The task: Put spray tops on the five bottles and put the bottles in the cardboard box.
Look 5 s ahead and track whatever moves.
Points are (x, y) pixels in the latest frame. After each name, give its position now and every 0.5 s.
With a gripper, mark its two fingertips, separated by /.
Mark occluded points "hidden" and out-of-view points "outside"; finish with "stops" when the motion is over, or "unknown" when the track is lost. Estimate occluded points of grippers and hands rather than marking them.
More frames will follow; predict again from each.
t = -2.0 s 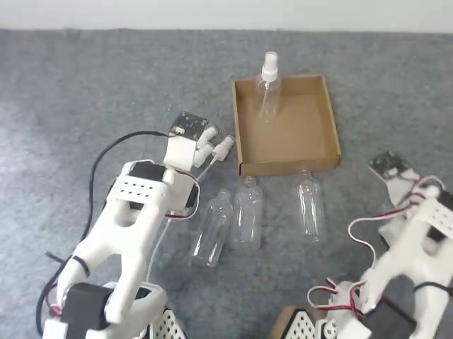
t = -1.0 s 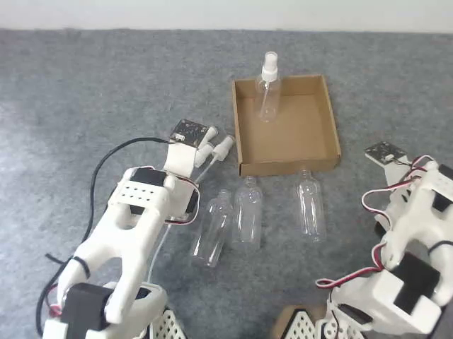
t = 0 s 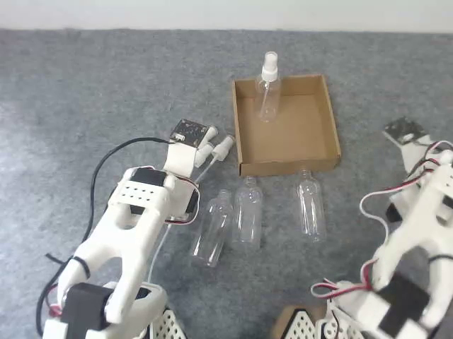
white spray top with tube: (167, 228) (143, 209) (139, 189) (140, 170) (141, 150) (142, 145) (136, 142) (140, 143) (166, 152) (182, 152) (195, 152)
clear plastic bottle: hidden hidden hidden hidden (216, 215) (216, 216) (216, 217) (216, 217) (217, 210) (218, 193) (226, 192)
left gripper: (171, 203)/(182, 208) (141, 185)/(152, 187) (129, 166)/(142, 165) (122, 146)/(138, 144) (115, 126)/(133, 122) (115, 120)/(135, 115) (107, 119)/(127, 113) (112, 121)/(132, 116) (144, 128)/(162, 125) (162, 131)/(180, 130) (176, 131)/(193, 133)
right gripper: (389, 210)/(411, 196) (324, 175)/(350, 160) (279, 181)/(306, 163) (238, 196)/(265, 177) (197, 212)/(224, 190) (190, 216)/(216, 193) (190, 217)/(216, 194) (190, 217)/(216, 194) (188, 209)/(214, 184) (181, 189)/(208, 159) (192, 190)/(217, 161)

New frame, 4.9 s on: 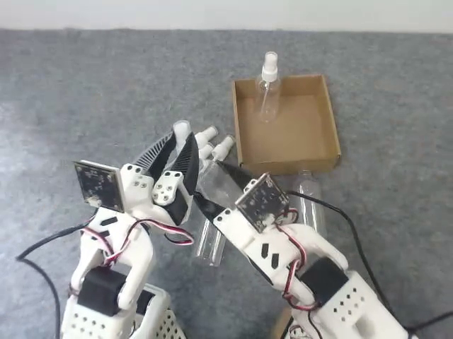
white spray top with tube: (194, 152) (197, 154) (203, 152) (210, 142) (209, 143) (207, 145) (198, 160) (225, 131) (213, 106) (186, 116) (192, 116)
clear plastic bottle: (226, 192) (228, 192) (233, 186) (239, 176) (237, 175) (233, 175) (222, 191) (245, 163) (232, 136) (206, 142) (209, 142)
left gripper: (175, 131)/(192, 132) (178, 134)/(195, 134) (185, 137)/(201, 137) (191, 139)/(218, 143) (179, 138)/(207, 143) (138, 130)/(167, 128) (131, 122)/(159, 120) (134, 127)/(162, 125) (155, 143)/(185, 150) (185, 153)/(227, 179) (186, 156)/(233, 182)
right gripper: (191, 191)/(216, 161) (195, 188)/(221, 160) (202, 182)/(229, 156) (209, 179)/(237, 148) (207, 175)/(236, 147) (202, 171)/(233, 147) (196, 189)/(224, 161) (218, 157)/(251, 133) (205, 131)/(239, 109) (181, 137)/(212, 117) (185, 137)/(217, 116)

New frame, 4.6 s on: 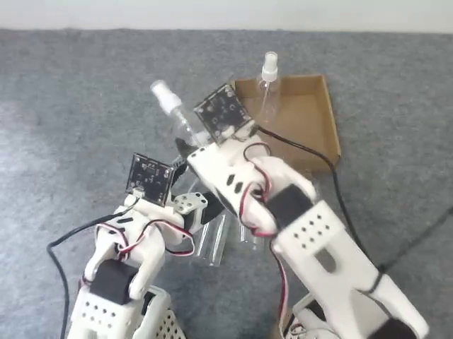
white spray top with tube: (180, 118) (195, 115) (210, 112) (213, 112) (211, 117) (218, 127) (288, 79) (317, 62) (315, 62) stops
clear plastic bottle: (200, 143) (212, 142) (223, 140) (224, 140) (222, 144) (228, 151) (291, 104) (314, 86) (310, 86) (306, 86) (306, 86)
left gripper: (191, 155)/(235, 185) (184, 156)/(232, 182) (178, 157)/(229, 179) (174, 155)/(227, 176) (176, 153)/(227, 176) (177, 153)/(227, 177) (177, 154)/(229, 174) (177, 155)/(229, 173) (178, 152)/(230, 171) stops
right gripper: (176, 138)/(207, 119) (187, 137)/(220, 115) (198, 135)/(233, 112) (200, 135)/(235, 113) (199, 139)/(233, 117) (203, 146)/(238, 126) (270, 94)/(307, 87) (301, 71)/(332, 72) (300, 71)/(328, 72) (296, 71)/(323, 73) (296, 71)/(323, 73)

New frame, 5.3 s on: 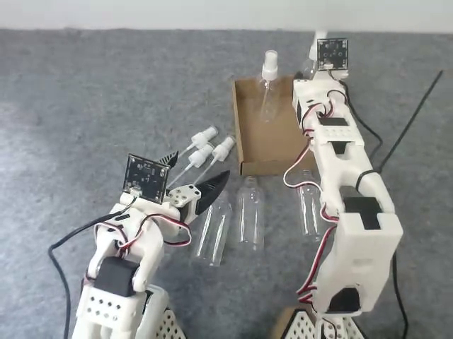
white spray top with tube: (314, 63) (317, 62) (321, 62) (324, 61) (325, 60) (321, 59) (310, 63) (297, 59) (294, 67) (294, 67) hidden
clear plastic bottle: (306, 86) (309, 85) (311, 85) (312, 84) (313, 83) (312, 82) (307, 87) (293, 91) (287, 114) stops
left gripper: (178, 150)/(231, 170) (178, 150)/(231, 170) (178, 150)/(231, 170) (178, 150)/(231, 170) (178, 150)/(231, 170) (178, 150)/(231, 170) (178, 150)/(231, 170) (178, 150)/(231, 170) (175, 150)/(228, 169) (160, 151)/(214, 166) (138, 157)/(195, 164)
right gripper: (297, 71)/(323, 73) (298, 72)/(324, 75) (300, 74)/(326, 77) (301, 74)/(327, 78) (301, 74)/(328, 78) (302, 75)/(328, 77) (299, 81)/(328, 77) (302, 76)/(335, 76) (298, 77)/(332, 76) (286, 83)/(321, 80) (285, 81)/(320, 78)

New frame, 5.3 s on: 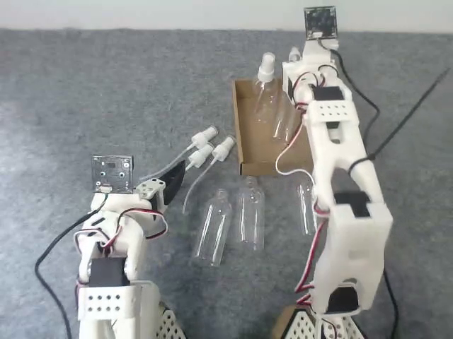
white spray top with tube: (294, 67) (294, 67) (295, 67) (302, 66) (319, 67) hidden hidden (328, 65) (341, 71) (346, 73) (347, 73)
clear plastic bottle: (286, 114) (286, 114) (286, 114) (285, 114) (288, 114) (288, 115) (287, 115) (293, 119) (295, 122) stops
right gripper: (290, 73)/(323, 71) (290, 75)/(321, 73) (291, 76)/(319, 74) (300, 73)/(326, 72) (315, 74)/(341, 74) (310, 75)/(336, 75) (306, 76)/(332, 76) (322, 77)/(347, 79) (346, 82)/(371, 85) (358, 79)/(383, 83) (357, 77)/(383, 82)

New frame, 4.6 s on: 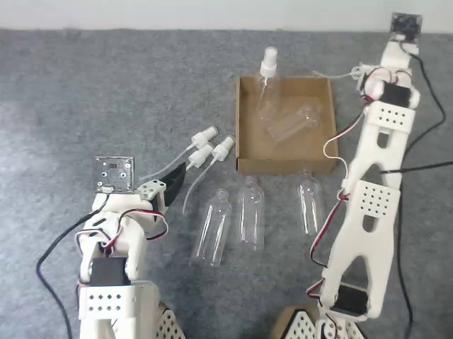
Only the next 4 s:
clear plastic bottle: (294, 123) (294, 124) (294, 124) (295, 124) (299, 123) (323, 118) (280, 127) (271, 135) (273, 137)
cardboard box: (287, 125) (287, 125) (287, 125) (287, 125) (290, 120) (309, 104) (279, 115) (272, 119) (273, 119)
clear bottle with white spray top: (267, 85) (267, 86) (268, 86) (269, 86) (276, 83) (337, 74) (298, 70) (296, 84) (302, 91)
right gripper: (360, 78)/(385, 83) (357, 77)/(383, 81) (353, 74)/(379, 78) (345, 66)/(371, 72) (344, 63)/(368, 68) (347, 72)/(369, 74) (341, 73)/(366, 73) (354, 74)/(379, 77) (365, 81)/(390, 85)

